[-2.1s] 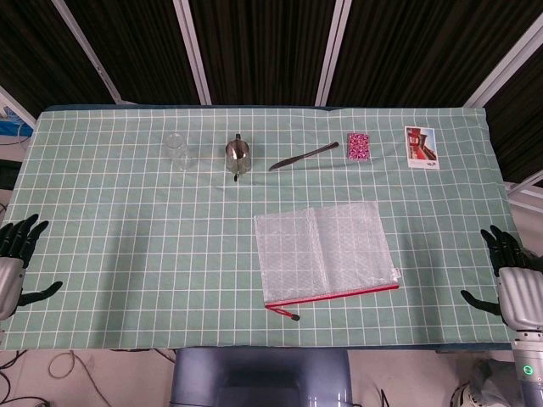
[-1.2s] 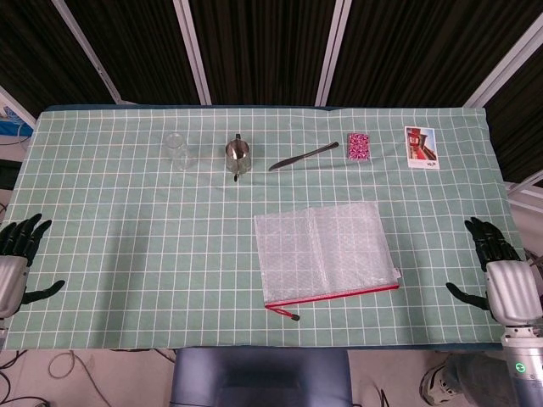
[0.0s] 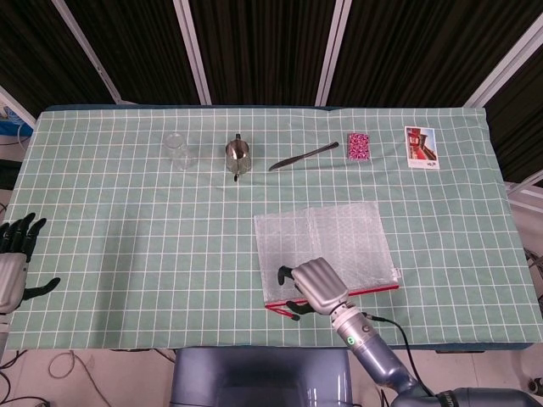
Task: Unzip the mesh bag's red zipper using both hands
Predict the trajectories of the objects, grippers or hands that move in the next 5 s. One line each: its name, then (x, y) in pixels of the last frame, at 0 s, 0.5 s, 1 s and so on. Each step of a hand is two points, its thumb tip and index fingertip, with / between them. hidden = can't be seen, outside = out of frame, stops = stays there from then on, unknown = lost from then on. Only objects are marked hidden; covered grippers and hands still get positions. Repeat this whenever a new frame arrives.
mesh bag with red zipper: (324, 253) (324, 253) (324, 253) (324, 253) (324, 253) (324, 253) (324, 253) (325, 252) (326, 246) (324, 239) (316, 240)
left hand: (59, 279)/(46, 220) (60, 279)/(47, 220) (61, 279)/(48, 219) (61, 279)/(48, 219) (61, 279)/(48, 219) (61, 279)/(48, 219) (61, 278)/(48, 219) (63, 279)/(49, 219) (83, 265)/(75, 206) (139, 245)/(146, 196) (201, 242)/(217, 211)
right hand: (287, 303)/(281, 283) (283, 312)/(278, 297) (285, 316)/(281, 303) (285, 321)/(283, 309) (285, 320)/(284, 309) (287, 317)/(286, 311) (289, 315)/(288, 311) (287, 306)/(286, 302) (278, 276)/(277, 271) (266, 256)/(264, 251) (258, 255)/(256, 250)

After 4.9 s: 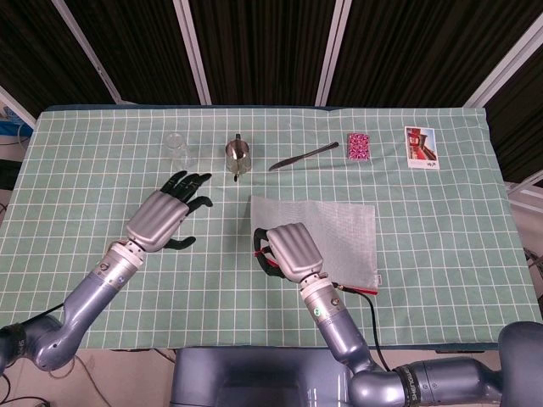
mesh bag with red zipper: (316, 240) (314, 240) (315, 241) (315, 241) (316, 241) (316, 241) (316, 241) (315, 242) (313, 242) (301, 232) (294, 222)
left hand: (195, 239)/(211, 205) (226, 254)/(238, 234) (241, 256)/(250, 242) (250, 255)/(260, 243) (256, 255)/(263, 243) (258, 256)/(263, 246) (256, 253)/(261, 245) (257, 251)/(261, 244) (261, 245)/(266, 237) (263, 237)/(267, 232) (265, 227)/(268, 223)
right hand: (259, 255)/(257, 250) (255, 253)/(254, 248) (258, 254)/(256, 248) (259, 252)/(258, 247) (261, 252)/(260, 247) (262, 253)/(261, 247) (262, 254)/(260, 248) (263, 256)/(261, 249) (269, 255)/(267, 249) (276, 252)/(274, 246) (279, 250)/(277, 244)

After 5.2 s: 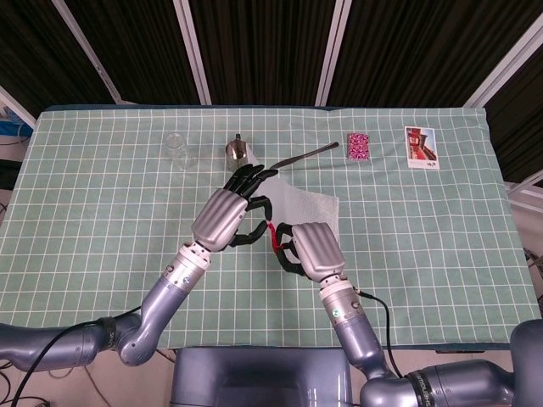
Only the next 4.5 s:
mesh bag with red zipper: (292, 218) (287, 210) (286, 209) (287, 209) (287, 207) (279, 205) (275, 207) (287, 229) (297, 264) (297, 271)
left hand: (266, 223)/(269, 219) (266, 211)/(269, 207) (253, 207)/(256, 203) (235, 207)/(239, 203) (206, 209)/(209, 204) (192, 209)/(195, 203) (189, 209)/(189, 203) (187, 222)/(189, 196) (176, 234)/(179, 190) (116, 256)/(112, 197)
right hand: (279, 250)/(278, 244) (288, 246)/(287, 240) (325, 226)/(324, 220) (362, 206)/(362, 200) (383, 198)/(383, 192) (391, 193)/(392, 187) (394, 192)/(395, 186) (391, 201)/(403, 174) (395, 215)/(415, 170) (414, 248)/(428, 185)

